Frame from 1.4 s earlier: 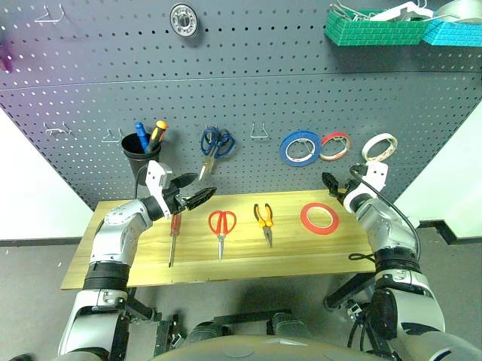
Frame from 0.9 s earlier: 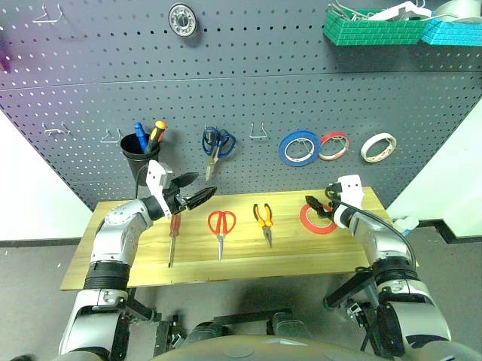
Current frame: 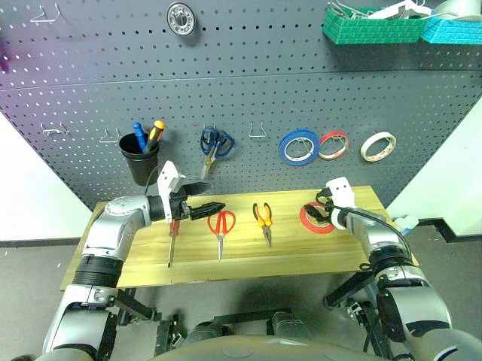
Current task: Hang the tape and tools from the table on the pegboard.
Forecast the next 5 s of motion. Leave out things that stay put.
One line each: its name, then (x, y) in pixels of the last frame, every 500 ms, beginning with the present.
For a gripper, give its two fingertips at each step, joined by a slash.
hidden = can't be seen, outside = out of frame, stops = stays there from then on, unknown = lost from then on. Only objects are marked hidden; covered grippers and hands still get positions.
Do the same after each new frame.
red tape roll: (319, 217) (321, 212) (323, 207) (324, 203) (324, 202) (325, 202) (325, 201) (329, 196) (336, 190) (355, 177) (374, 157)
orange and black pliers: (264, 223) (265, 218) (266, 213) (267, 209) stops
red-handled scissors: (221, 231) (221, 226) (221, 221) (221, 217) stops
left gripper: (212, 185)/(226, 204) (214, 186)/(227, 205) (215, 186)/(229, 206) (215, 186)/(230, 206) (214, 188)/(230, 208) (213, 187)/(229, 208) (212, 187)/(228, 208) (212, 185)/(227, 207) (215, 184)/(229, 208) (220, 182)/(232, 207) (225, 178)/(236, 204)
right gripper: (304, 205)/(322, 193) (302, 209)/(318, 195) (300, 213)/(314, 197) (301, 216)/(313, 198) (302, 215)/(314, 196) (307, 213)/(314, 197) (310, 210)/(313, 200) (313, 202)/(317, 197) (320, 193)/(325, 191) (339, 180)/(344, 179) (356, 161)/(361, 160)

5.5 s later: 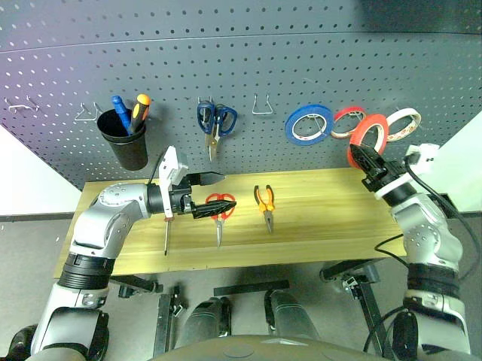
red tape roll: (368, 141) (358, 132) stops
left gripper: (226, 178)/(237, 203) (223, 179)/(235, 205) (222, 180)/(234, 205) (203, 180)/(216, 204) (189, 180)/(204, 203) stops
right gripper: (350, 145)/(355, 144) (333, 146)/(348, 144) (322, 162)/(343, 158) (296, 186)/(317, 181) (269, 189)/(290, 180) (259, 193)/(276, 182) (252, 194)/(272, 185) (254, 198)/(273, 189) (255, 202)/(273, 193) (255, 205)/(273, 197) (259, 207)/(270, 202)

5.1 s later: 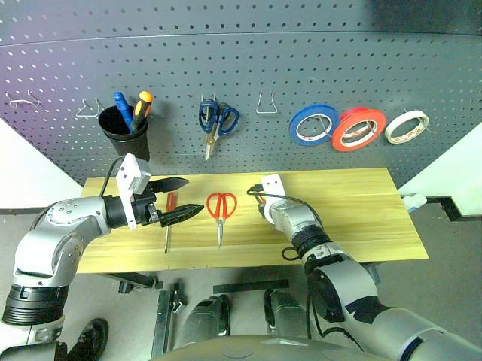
orange and black pliers: (270, 207) (270, 207) (267, 205) (275, 209) (279, 207) (279, 192) (283, 158) (285, 112) (275, 80) (277, 58) (276, 58)
left gripper: (189, 181)/(204, 205) (187, 178)/(203, 203) (186, 178)/(202, 203) (186, 178)/(202, 202) (185, 178)/(201, 201) (184, 168)/(201, 191) (187, 158)/(203, 180) (189, 155)/(205, 176) (189, 155)/(206, 177) (189, 158)/(206, 180) (188, 160)/(206, 181)
right gripper: (260, 208)/(270, 203) (261, 208)/(270, 205) (261, 209)/(268, 206) (267, 214)/(276, 211) (270, 209)/(279, 206) (272, 196)/(283, 192) (275, 164)/(287, 159) (276, 120)/(290, 116) (265, 88)/(281, 84) (265, 63)/(283, 61) (262, 62)/(282, 61)

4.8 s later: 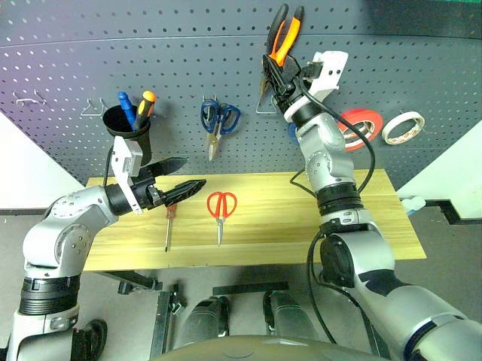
red tape roll: (356, 131) (356, 131) (355, 131) (355, 131) (355, 131) (355, 131) (357, 132) (360, 133) (364, 134) (366, 132) (368, 130)
orange and black pliers: (278, 53) (273, 67) (270, 90) (266, 96) (267, 97) (269, 97) (271, 98) (274, 99) (277, 99) (279, 97) (281, 94)
left gripper: (189, 159)/(206, 180) (187, 162)/(206, 183) (186, 162)/(205, 183) (187, 163)/(205, 184) (187, 162)/(205, 184) (188, 162)/(206, 183) (188, 161)/(206, 183) (183, 172)/(201, 192) (177, 183)/(197, 201) (189, 197)/(211, 211) (200, 205)/(223, 217)
right gripper: (264, 56)/(283, 56) (259, 72)/(281, 68) (259, 98)/(280, 91) (252, 108)/(281, 96) (257, 92)/(289, 79) (263, 76)/(298, 63) (261, 76)/(291, 61) (273, 148)/(290, 124) (285, 220)/(290, 187) (287, 218)/(292, 184) (286, 209)/(291, 175)

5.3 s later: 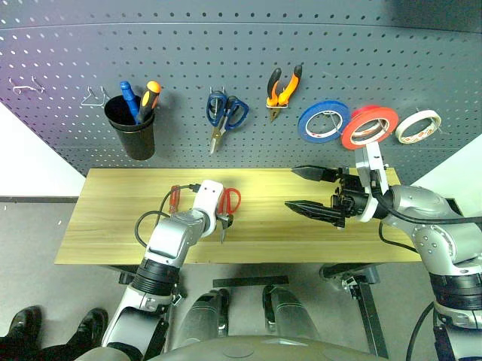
red tape roll: (370, 129) (376, 124) (378, 122) (378, 122) (379, 121) (380, 119) (387, 117) stops
orange and black pliers: (282, 92) (286, 86) (286, 83) (286, 83) (287, 82) (288, 80) (291, 76) stops
red-handled scissors: (224, 211) (225, 207) (224, 206) (224, 206) (220, 204) (217, 200) (212, 193) (214, 189) (220, 177) (221, 187) (227, 185)
left gripper: (206, 211)/(230, 221) (207, 213)/(229, 225) (207, 215)/(230, 225) (210, 214)/(227, 221) (214, 215)/(221, 217) (212, 213)/(218, 215) (207, 206)/(213, 208) (208, 202)/(214, 204) (212, 190)/(218, 192) (213, 198)/(219, 201) (218, 194)/(224, 197)
right gripper: (285, 203)/(291, 170) (285, 203)/(292, 170) (287, 204)/(294, 171) (287, 202)/(295, 171) (287, 199)/(296, 168) (290, 199)/(297, 166) (296, 195)/(302, 162) (297, 193)/(304, 160) (297, 190)/(303, 158) (297, 191)/(302, 159) (303, 191)/(307, 161)

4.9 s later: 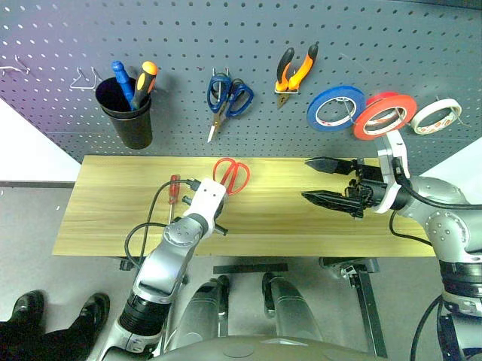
red-handled scissors: (225, 187) (233, 174) (239, 159) (243, 144) (231, 129) (220, 129) (215, 126) (224, 123) stops
left gripper: (216, 197)/(222, 199) (224, 184)/(230, 187) (228, 168)/(234, 171) (229, 155)/(235, 158) (217, 141)/(224, 144) (206, 141)/(213, 144) (203, 138)/(209, 140) (202, 135)/(220, 145) (190, 144)/(219, 160) (182, 162)/(212, 180) (171, 171)/(200, 187)
right gripper: (300, 193)/(304, 162) (314, 183)/(318, 153) (316, 177)/(319, 147) (321, 174)/(324, 144) (329, 177)/(329, 146) (328, 178)/(326, 144) (320, 177)/(318, 141) (314, 178)/(313, 138) (312, 182)/(311, 142) (311, 193)/(311, 154) (324, 208)/(318, 170)

